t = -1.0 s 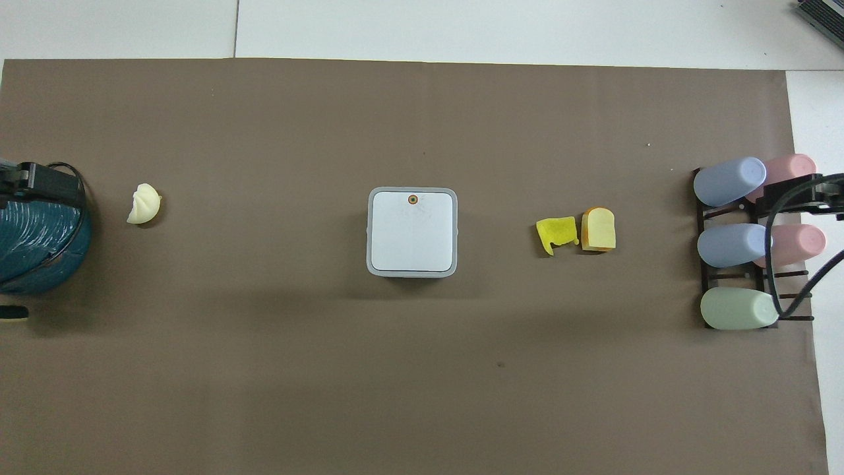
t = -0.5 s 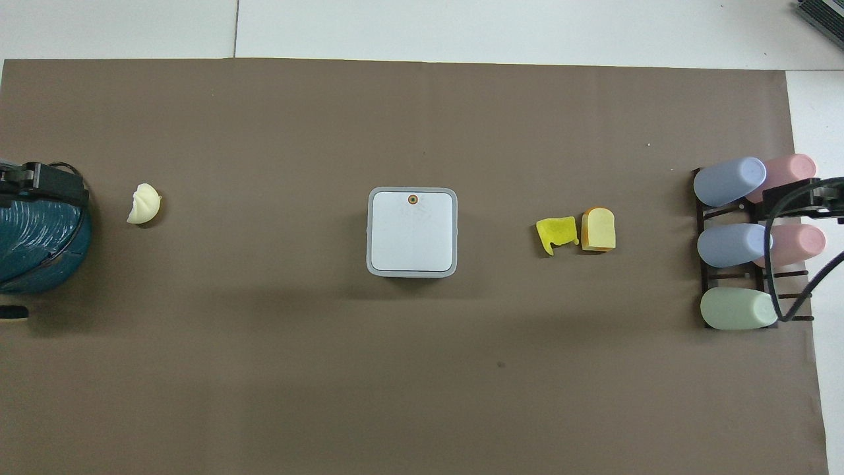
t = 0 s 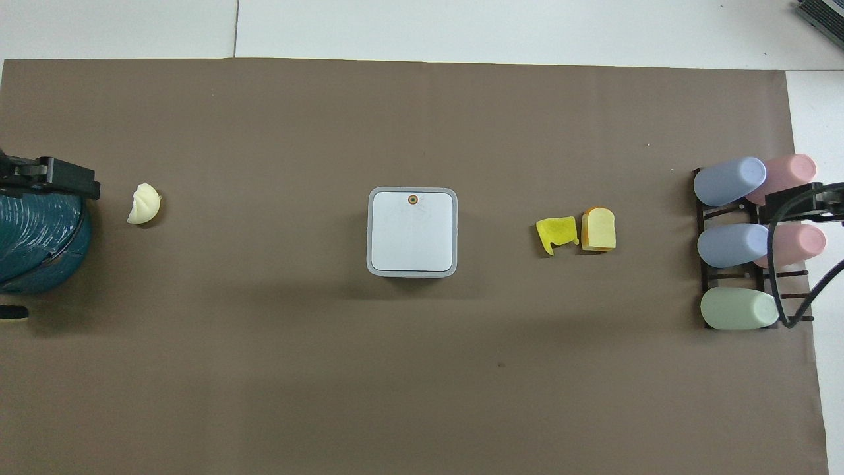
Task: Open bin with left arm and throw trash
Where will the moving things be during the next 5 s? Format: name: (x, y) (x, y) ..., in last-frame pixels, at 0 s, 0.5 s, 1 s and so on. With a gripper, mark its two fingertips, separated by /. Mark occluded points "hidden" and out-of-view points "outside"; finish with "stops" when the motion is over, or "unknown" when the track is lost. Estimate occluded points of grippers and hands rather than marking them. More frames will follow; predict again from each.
white bin lid: (413, 232) (413, 232) (413, 232) (413, 232) (413, 233) (412, 252) (411, 260) stops
bread piece with orange crust: (599, 230) (599, 230) (599, 230) (599, 230) (599, 230) (601, 230) (620, 218) (570, 187) (455, 211) (422, 221) (418, 227)
robot's left gripper: (170, 183)/(101, 176) (328, 187)/(277, 181) (373, 188)/(372, 188) (401, 197)/(401, 197) (408, 208)/(407, 208) (350, 264)/(349, 264) (268, 216)/(252, 214) (205, 192)/(151, 188) (163, 202)/(112, 197) (164, 208)/(120, 201) (146, 198)/(138, 197)
robot's right gripper: (843, 216)/(765, 215) (802, 195)/(732, 195) (685, 173)/(634, 174) (628, 200)/(584, 203) (619, 214)/(576, 217) (606, 220)/(591, 221) (621, 204)/(617, 204) (579, 166)/(574, 165) (460, 194)/(456, 192) (432, 206)/(423, 202) (451, 213)/(408, 193)

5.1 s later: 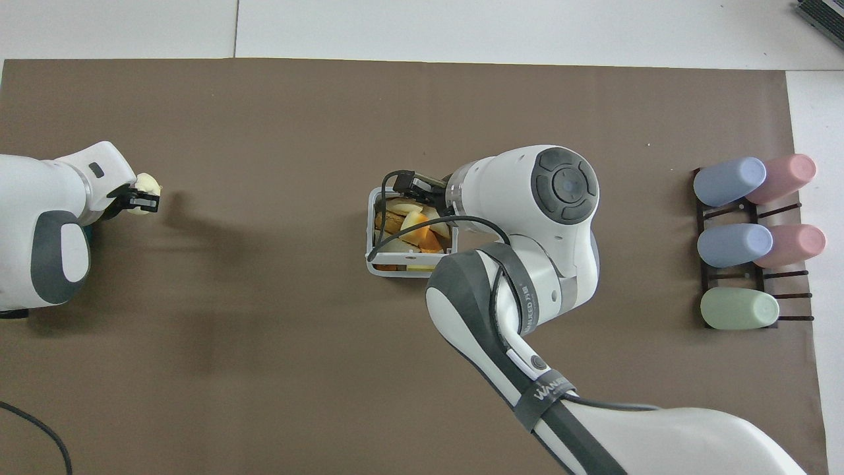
yellow peel scrap: hidden hidden hidden (551, 239) (551, 239) (552, 242) (530, 207) (453, 202) (416, 213) (423, 216) (430, 215)
cream dumpling: (144, 194) (181, 178) (249, 182) (318, 197) (394, 232) stops
robot's left gripper: (147, 194)/(141, 193) (186, 179)/(182, 178) (288, 184)/(284, 184) (385, 210)/(379, 211) (414, 207)/(367, 212) (393, 215)/(340, 220) (269, 216)/(212, 219) (167, 197)/(105, 198) (124, 178)/(53, 178) (91, 199)/(19, 203) (92, 204)/(20, 207)
robot's right gripper: (453, 214)/(407, 192) (473, 202)/(425, 183) (596, 170)/(546, 167) (593, 214)/(550, 221) (574, 223)/(534, 234) (554, 227)/(546, 229) (549, 184)/(547, 184) (443, 189)/(440, 188) (435, 208)/(412, 196) (448, 209)/(402, 190) (528, 179)/(475, 161)

